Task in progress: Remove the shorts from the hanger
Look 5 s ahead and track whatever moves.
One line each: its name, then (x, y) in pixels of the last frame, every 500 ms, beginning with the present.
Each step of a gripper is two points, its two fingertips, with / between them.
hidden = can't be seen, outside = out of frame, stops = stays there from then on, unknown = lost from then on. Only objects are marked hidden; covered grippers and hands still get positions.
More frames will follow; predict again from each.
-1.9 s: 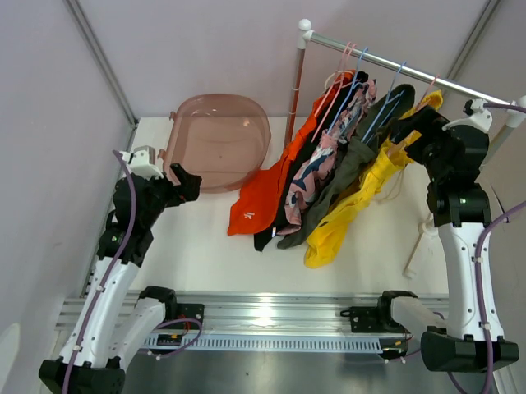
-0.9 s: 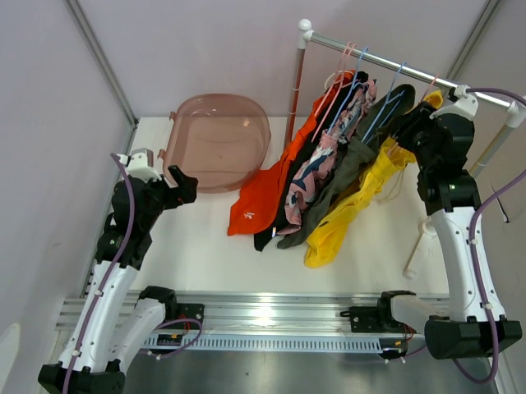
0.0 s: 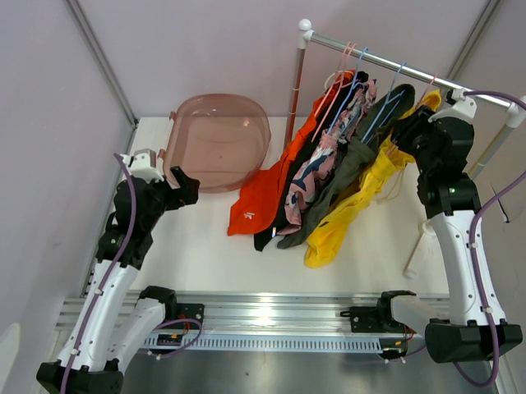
yellow shorts: (364, 186) (376, 178) (388, 172) (393, 183) (394, 185) (394, 182) (369, 188) (369, 191) (364, 209) (352, 239) (310, 255)
pink wire hanger: (413, 121) (423, 123) (436, 131) (433, 137) (432, 141) (431, 140) (420, 155) (421, 168) (439, 188) (431, 175) (443, 144)
robot's left gripper: (170, 186)/(197, 181) (185, 182)/(213, 182) (269, 173)/(290, 200) (349, 234)/(363, 268) (362, 215)/(378, 250) (371, 237)/(371, 237) (313, 267)/(313, 267) (342, 247)/(342, 247) (349, 214)/(349, 214) (319, 254)/(319, 254) (270, 239)/(270, 239)
robot's right gripper: (396, 122)/(405, 126) (404, 131)/(404, 131) (422, 130)/(422, 130) (420, 138)/(420, 138) (419, 143)/(419, 143) (416, 141)/(416, 141) (417, 136)/(417, 136) (419, 147)/(419, 147) (450, 170)/(450, 170) (427, 154)/(427, 154) (443, 127)/(443, 127)

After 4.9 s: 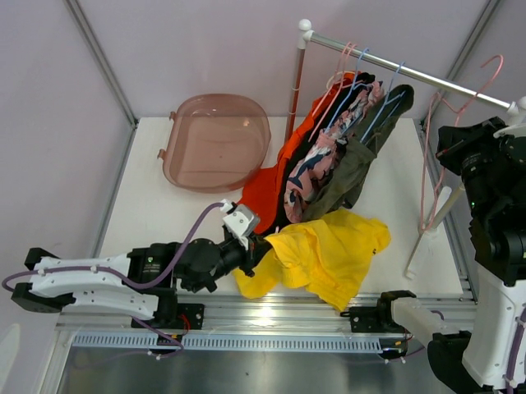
yellow shorts: (316, 255) (294, 255) (231, 178) (215, 131) (230, 138) (233, 141) stops
pink wire hanger: (445, 144) (433, 144) (436, 144) (438, 141) (436, 138) (439, 142) (437, 141) (437, 141) (439, 143) stops
robot's left gripper: (275, 240)/(275, 240) (246, 212)/(246, 212) (198, 120)/(198, 120) (191, 19)/(191, 19) (208, 97)/(236, 94) (172, 119)/(205, 117) (177, 175)/(207, 176) (177, 181)/(207, 182) (203, 177)/(231, 185) (208, 167)/(237, 179) (212, 180)/(239, 192)
robot's right gripper: (444, 127)/(444, 127) (434, 133)/(434, 133) (414, 144)/(440, 164) (386, 176)/(410, 193) (384, 174)/(406, 189) (386, 152)/(408, 168) (348, 121)/(372, 134) (350, 121)/(360, 125) (369, 123)/(369, 123) (360, 118)/(381, 126) (372, 121)/(372, 121)

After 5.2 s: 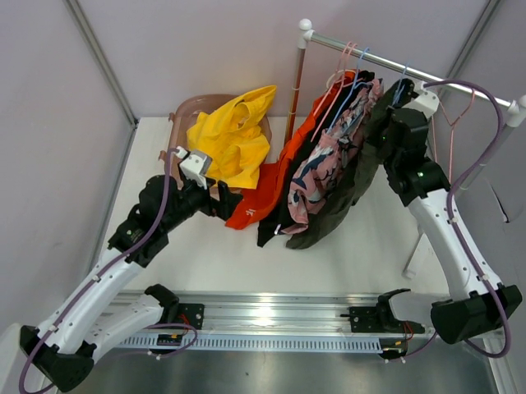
olive green shorts: (356, 168) (368, 176) (368, 178) (367, 181) (359, 199) (353, 204) (352, 202) (356, 194) (336, 222) (297, 265) (251, 216)
pink patterned shorts: (330, 158) (339, 160) (341, 157) (342, 155) (336, 160) (332, 160) (330, 160) (336, 155) (337, 155) (333, 163) (333, 163)
pink wire hanger: (444, 146) (440, 146) (438, 146) (438, 146) (434, 144) (433, 142) (434, 143) (448, 138) (436, 152) (440, 141) (440, 150)
blue wire hanger: (394, 108) (417, 111) (415, 115) (416, 119) (414, 132) (406, 144) (404, 150) (416, 167) (413, 152) (409, 114) (399, 131)
robot's left gripper: (217, 182)/(243, 195) (302, 190)/(314, 219) (351, 211)/(361, 240) (363, 223)/(364, 226) (343, 245)/(343, 245) (330, 257)/(330, 257) (321, 269)/(321, 269) (342, 202)/(342, 202) (321, 219)/(321, 219) (276, 234)/(276, 234) (237, 172)/(237, 172)
robot's right gripper: (378, 122)/(378, 122) (392, 126)/(392, 126) (384, 131)/(384, 131) (390, 135)/(390, 135) (398, 139)/(398, 139) (392, 144)/(392, 144) (394, 142)/(394, 142) (402, 156)/(402, 156) (402, 147)/(402, 147) (390, 111)/(390, 111) (390, 135)/(390, 135)

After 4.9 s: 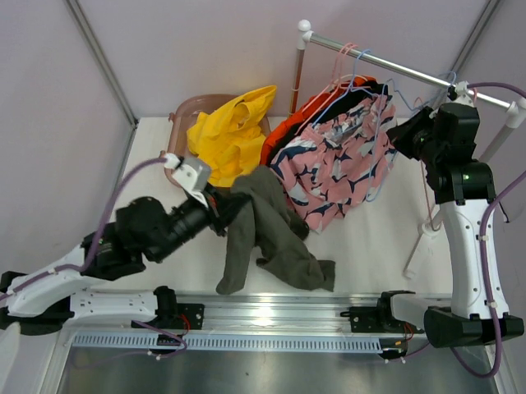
olive green shorts: (270, 235) (191, 157) (208, 143) (215, 138) stops
pink patterned shorts: (334, 162) (330, 167) (331, 166) (331, 166) (331, 166) (330, 168) (335, 164) (345, 162) (352, 159) (354, 159) (348, 168)
blue wire hanger: (397, 129) (407, 138) (407, 136) (419, 130) (417, 133) (424, 135) (433, 136) (434, 137) (436, 139) (438, 141) (439, 142)
blue wire hanger: (350, 96) (350, 96) (350, 96) (350, 96) (350, 96) (350, 97) (348, 94) (361, 97) (372, 98) (376, 101) (380, 105)
robot's left gripper: (249, 193)/(249, 193) (185, 60)/(185, 60) (187, 28)/(187, 28) (198, 119)/(226, 117) (172, 159)/(202, 162) (178, 173)/(207, 175) (178, 174)/(207, 177) (210, 161)/(235, 175) (303, 178)/(314, 206) (325, 186)/(337, 211) (325, 199)/(325, 199)
robot's right gripper: (390, 132)/(390, 132) (382, 136)/(403, 151) (380, 153)/(404, 170) (404, 145)/(428, 163) (360, 105)/(383, 121) (331, 101)/(339, 106) (335, 104)/(335, 104) (348, 107)/(348, 107) (363, 106)/(363, 106) (365, 111)/(365, 111) (371, 110)/(371, 110)

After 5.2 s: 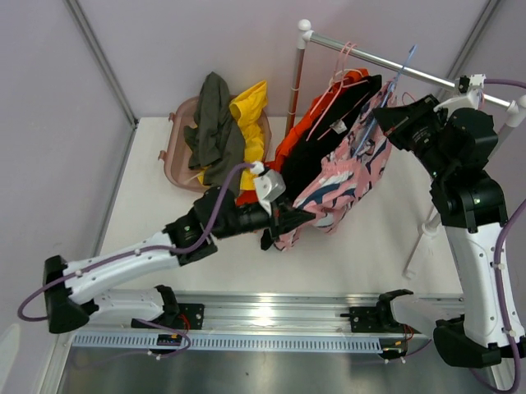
pink patterned shorts: (346, 172) (342, 190) (360, 204) (351, 198) (344, 200) (342, 192) (341, 188) (339, 190) (337, 198) (334, 217) (340, 234)
blue wire hanger: (439, 143) (439, 143) (439, 143) (441, 144) (435, 144) (431, 142) stops
blue wire hanger: (381, 106) (381, 107) (376, 120) (376, 127) (373, 133) (376, 142) (374, 155) (364, 158) (348, 173) (340, 151) (389, 120)
robot's left gripper: (316, 215)/(316, 215) (317, 252)/(317, 252) (359, 258)/(359, 258) (345, 241)/(345, 241) (343, 260)/(343, 260) (336, 250)/(336, 250) (341, 209)/(341, 209) (331, 213)/(331, 213) (313, 201)/(313, 201) (312, 208)/(312, 208) (311, 238)/(311, 238)
robot's right gripper: (378, 110)/(378, 110) (381, 108)/(381, 108) (379, 111)/(379, 111) (381, 110)/(381, 110) (379, 111)/(379, 111) (380, 118)/(380, 118) (380, 143)/(380, 143) (372, 135)/(372, 135) (362, 178)/(362, 178) (371, 147)/(371, 147) (404, 114)/(404, 114)

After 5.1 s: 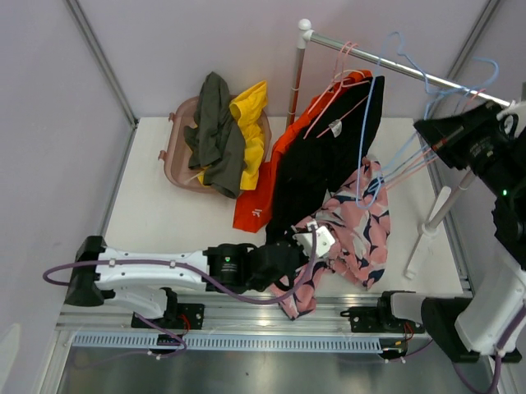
pink patterned shorts: (342, 238) (328, 247) (322, 250) (322, 250) (322, 250) (321, 250) (299, 236) (228, 184) (187, 136) (222, 136) (223, 134)
pink wire hanger: (438, 142) (440, 142) (441, 143) (441, 144) (442, 145) (442, 146) (445, 148) (450, 148) stops
blue wire hanger: (432, 140) (434, 140) (436, 141) (438, 142) (438, 144) (439, 144) (441, 145) stops
blue wire hanger: (404, 112) (411, 141) (405, 162) (396, 162) (394, 128) (400, 127) (414, 133) (412, 129) (416, 136) (413, 133) (413, 137)
robot's left gripper: (308, 237)/(308, 237) (293, 229)/(293, 229) (296, 231)/(296, 231) (293, 235)/(293, 235) (292, 237)/(292, 237) (297, 241)/(297, 241) (279, 201)/(279, 201) (183, 76)/(183, 76) (188, 2)/(188, 2) (213, 74)/(242, 75) (198, 137)/(230, 141)
robot's right gripper: (419, 124)/(419, 124) (439, 145)/(439, 145) (415, 182)/(415, 182) (405, 158)/(405, 158) (400, 127)/(400, 127) (398, 126)/(398, 126) (393, 142)/(416, 160) (407, 161)/(434, 180) (388, 179)/(412, 193) (379, 144)/(399, 151) (331, 99)/(347, 107)

